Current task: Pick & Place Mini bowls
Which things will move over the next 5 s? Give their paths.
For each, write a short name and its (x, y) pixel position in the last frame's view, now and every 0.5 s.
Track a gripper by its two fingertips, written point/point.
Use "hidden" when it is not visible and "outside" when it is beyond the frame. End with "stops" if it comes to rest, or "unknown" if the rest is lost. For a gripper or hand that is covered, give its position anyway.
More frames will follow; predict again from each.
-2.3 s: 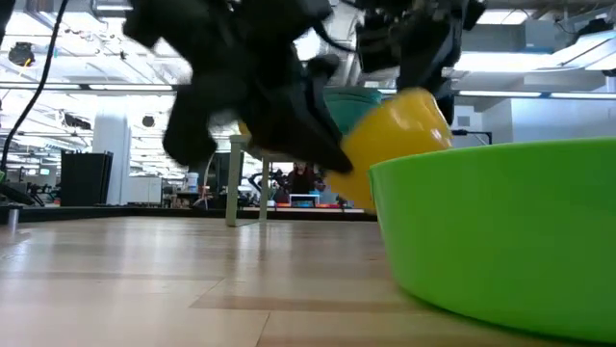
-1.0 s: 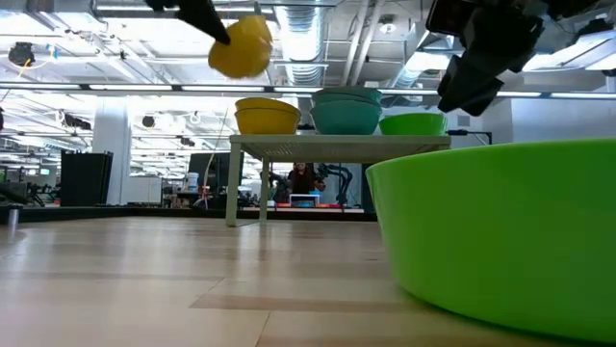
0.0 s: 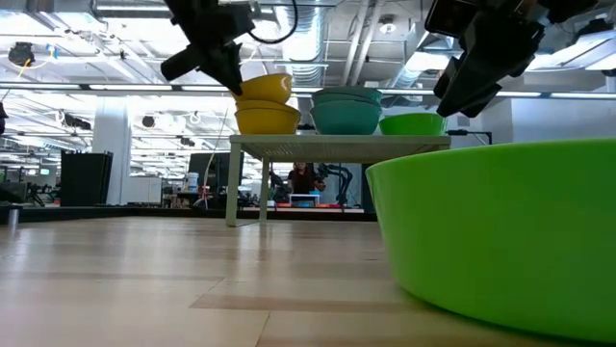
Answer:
yellow mini bowl: (261, 92) (261, 99) (266, 102) (266, 105) (265, 107) (265, 107) (265, 107) (270, 107) (275, 107) stops
robot's left gripper: (241, 91)/(241, 92) (237, 102)/(236, 102) (241, 99)/(238, 101) (245, 93)/(238, 100) (238, 54)/(236, 63) (206, 70)/(206, 70) (219, 122)/(219, 122) (239, 129)/(239, 129) (246, 128)/(246, 128) (245, 99)/(245, 99) (240, 76)/(242, 75)
robot's right gripper: (445, 102)/(439, 112) (445, 102)/(439, 111) (445, 102)/(439, 112) (445, 102)/(439, 111) (445, 102)/(439, 111) (445, 102)/(439, 111) (443, 100)/(437, 109) (443, 100)/(437, 109) (443, 100)/(437, 109) (444, 97)/(437, 108) (455, 111)/(442, 141)

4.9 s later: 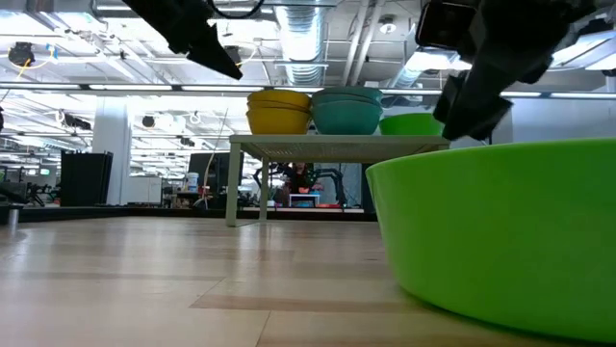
green mini bowl: (525, 236) (525, 236) (519, 220) (493, 138) (467, 76) (442, 93) (418, 109) (417, 115) stops
robot's left gripper: (239, 76)/(240, 77) (244, 53)/(241, 44) (247, 57)/(241, 46) (248, 49)/(242, 37) (249, 46)/(243, 34) stops
robot's right gripper: (459, 106)/(445, 133) (447, 151)/(434, 177) (450, 192)/(441, 208) (501, 176)/(500, 176) (457, 59)/(457, 59) (452, 64)/(452, 64) (429, 101)/(429, 101) (424, 106)/(426, 107) (424, 107)/(427, 109) (425, 111)/(426, 111) (419, 122)/(421, 124)

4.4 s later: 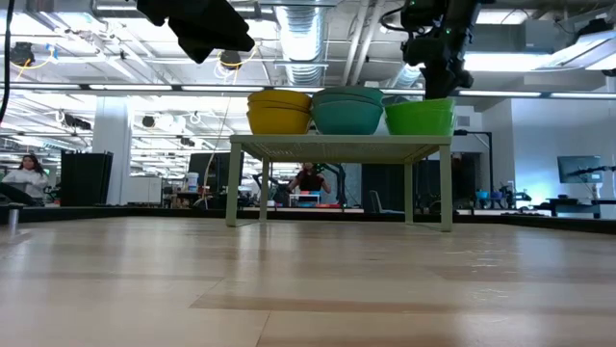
green mini bowl: hidden hidden hidden hidden hidden hidden (84, 204) (201, 161) (222, 148) (270, 156) (357, 132)
robot's left gripper: (251, 45)/(245, 33) (251, 45)/(245, 33) (248, 42)/(242, 29) (107, 54)/(73, 26) (16, 153)/outside (7, 212)/outside (110, 197)/(110, 196) (197, 177)/(197, 177) (218, 163)/(220, 161) (232, 153)/(239, 135) (232, 153)/(238, 135)
robot's right gripper: (426, 111)/(427, 111) (420, 118)/(422, 119) (416, 97)/(418, 99) (426, 43)/(426, 48) (406, 10)/(399, 18) (340, 51)/(324, 56) (278, 112)/(251, 105) (256, 141)/(233, 127) (264, 151)/(250, 144) (284, 163)/(283, 163) (397, 178)/(396, 178)

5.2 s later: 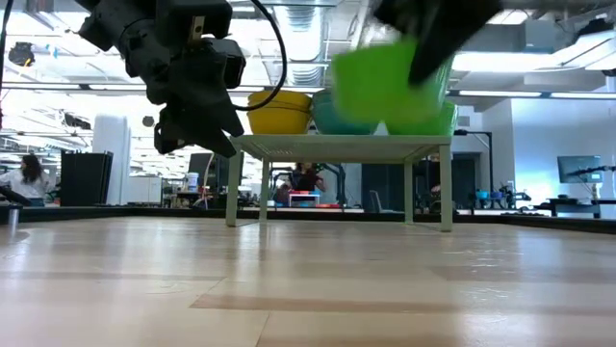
green mini bowl: (390, 82) (445, 33) (421, 72) (421, 81) (421, 90) (422, 98) (422, 105) (423, 110) stops
robot's left gripper: (232, 154)/(238, 136) (235, 151)/(241, 133) (236, 150)/(242, 132) (239, 149)/(245, 132) (242, 147)/(248, 129) (243, 146)/(249, 128) (245, 144)/(250, 126) (245, 143)/(250, 125) (223, 1)/(222, 0) (158, 32)/(158, 31) (118, 4)/(117, 3)
robot's right gripper: (411, 95)/(409, 95) (436, 35)/(436, 35) (417, 73)/(417, 73) (417, 87)/(417, 87) (419, 103)/(419, 104) (418, 99)/(416, 100) (413, 74)/(412, 75) (421, 71)/(420, 73) outside outside (514, 36)/(514, 36)

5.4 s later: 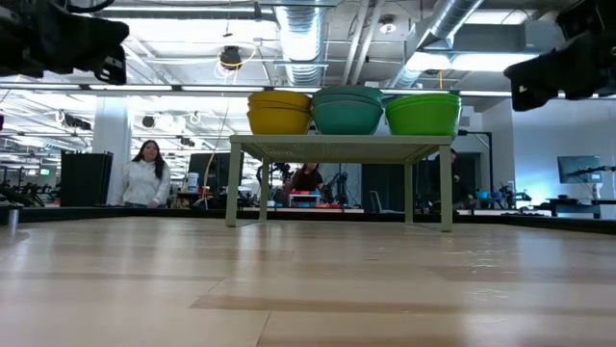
robot's left gripper: (125, 31)/(123, 30) (136, 44)/(135, 43) (140, 60)/(139, 59) (142, 72)/(141, 71) stops

